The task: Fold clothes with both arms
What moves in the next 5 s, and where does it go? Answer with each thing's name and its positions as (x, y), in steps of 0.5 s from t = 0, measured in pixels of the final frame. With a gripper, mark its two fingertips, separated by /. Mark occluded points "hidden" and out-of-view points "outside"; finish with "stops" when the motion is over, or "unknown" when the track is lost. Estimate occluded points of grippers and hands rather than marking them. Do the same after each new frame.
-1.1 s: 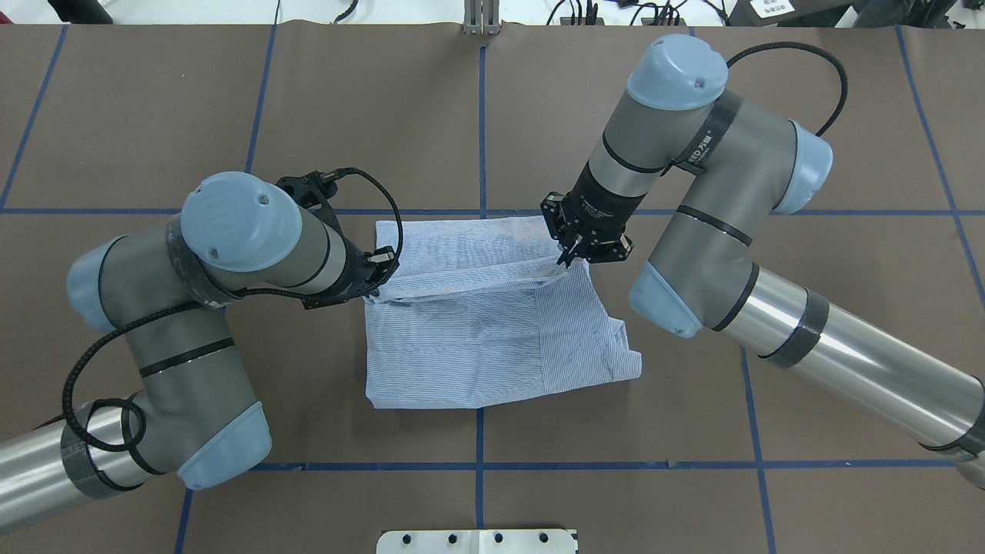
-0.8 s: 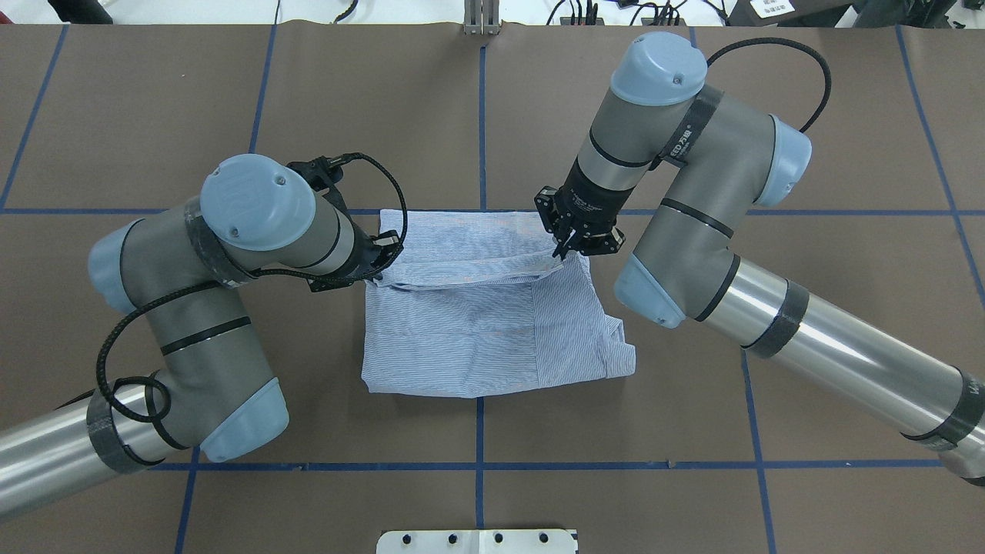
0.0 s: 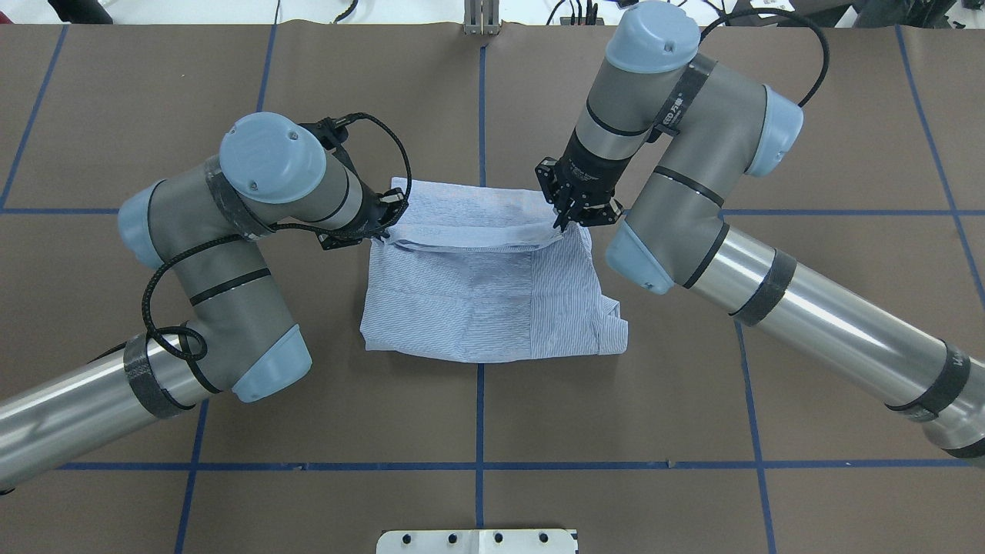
light blue striped shirt: (486, 277) (490, 259) (493, 241) (497, 224) (497, 218) stops
robot's left gripper: (384, 233)/(384, 233) (391, 213)/(392, 213) (406, 190)/(406, 190) (396, 171)/(397, 170) (386, 159)/(400, 151) (350, 148)/(395, 116) (306, 162)/(355, 127) (245, 193)/(299, 163) (115, 187)/(178, 174) outside outside
robot's right gripper: (560, 228)/(561, 229) (572, 205)/(573, 206) (570, 182)/(571, 183) (563, 152)/(565, 153) (553, 136)/(561, 143) (540, 109)/(576, 138) (549, 117)/(597, 151) (595, 129)/(645, 156) (725, 117)/(781, 124) (872, 119)/(927, 112) outside

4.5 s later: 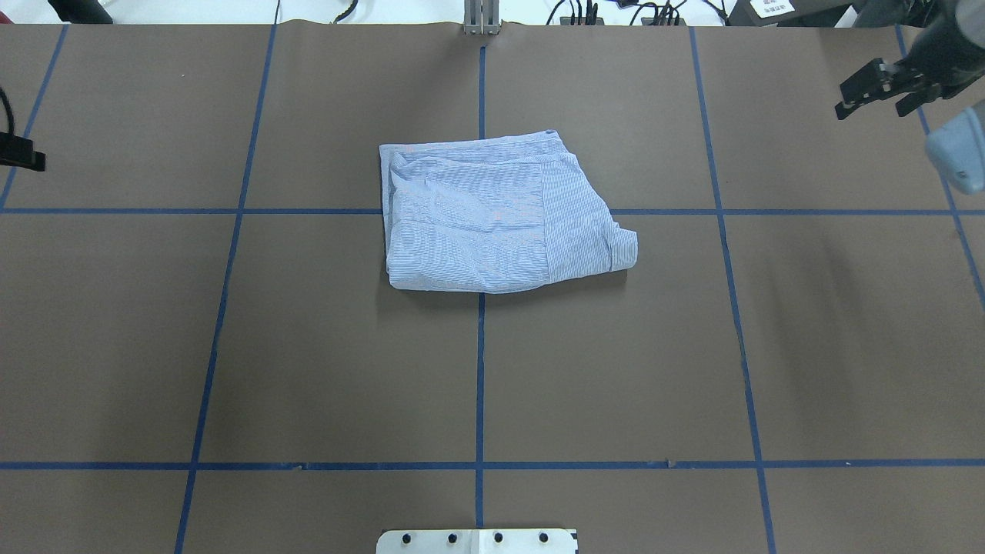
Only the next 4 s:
robot's right gripper: (880, 120)/(935, 113) outside outside outside outside outside outside outside outside

